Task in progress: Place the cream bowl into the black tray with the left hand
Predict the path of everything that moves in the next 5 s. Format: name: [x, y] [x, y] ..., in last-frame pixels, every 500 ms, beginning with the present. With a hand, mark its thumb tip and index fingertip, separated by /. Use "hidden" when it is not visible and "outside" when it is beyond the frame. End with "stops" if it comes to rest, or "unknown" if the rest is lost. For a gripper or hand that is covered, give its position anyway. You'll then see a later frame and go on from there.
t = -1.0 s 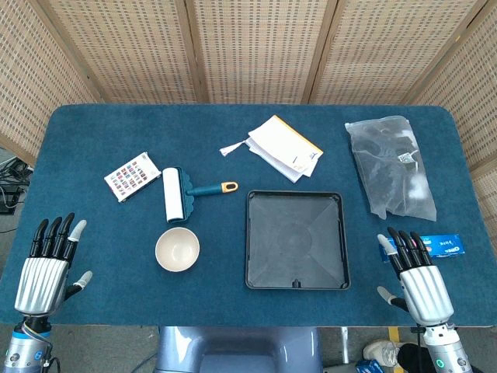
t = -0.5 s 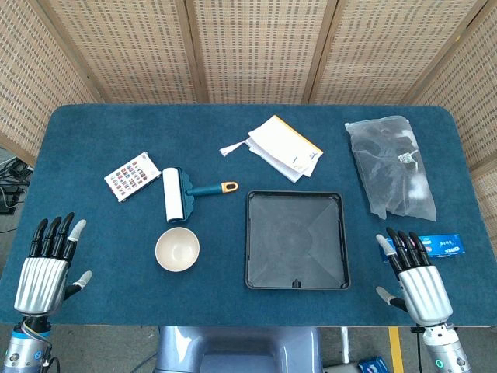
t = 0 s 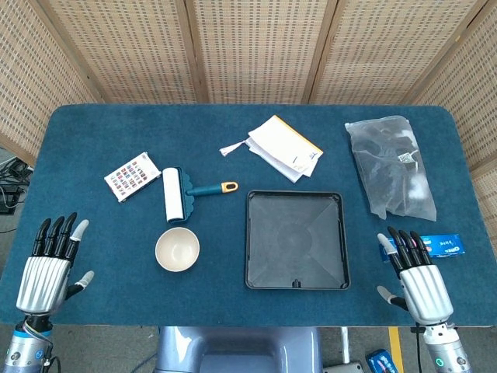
cream bowl: [177, 249] [177, 249] [177, 249] [177, 249] [177, 249] [177, 246] [178, 240] [197, 221] [249, 218] [284, 222] [301, 227]
left robot hand: [92, 273]/[86, 221] [110, 286]/[118, 254] [133, 280]/[145, 253] [150, 275]/[161, 251] [159, 270]/[168, 252] [162, 266]/[169, 252] [163, 261]/[170, 248] [179, 242]/[187, 231] [231, 236]/[240, 226] [268, 239]/[278, 228] [288, 243]/[298, 233]
right robot hand: [380, 288]/[380, 235] [380, 288]/[381, 235] [382, 287]/[383, 234] [383, 286]/[386, 233] [384, 286]/[387, 232] [384, 286]/[387, 232] [384, 286]/[388, 232] [388, 283]/[393, 230] [398, 278]/[407, 225] [407, 274]/[419, 221] [411, 272]/[425, 220]

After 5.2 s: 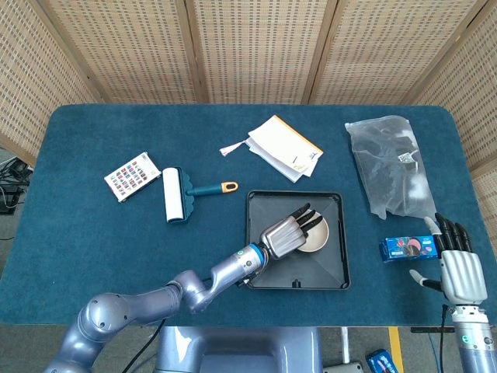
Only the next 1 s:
left robot hand: [294, 246]/[304, 237] [295, 242]/[313, 224] [224, 225]/[251, 187]
right robot hand: [412, 271]/[426, 219] [407, 273]/[420, 220] [398, 277]/[408, 223]

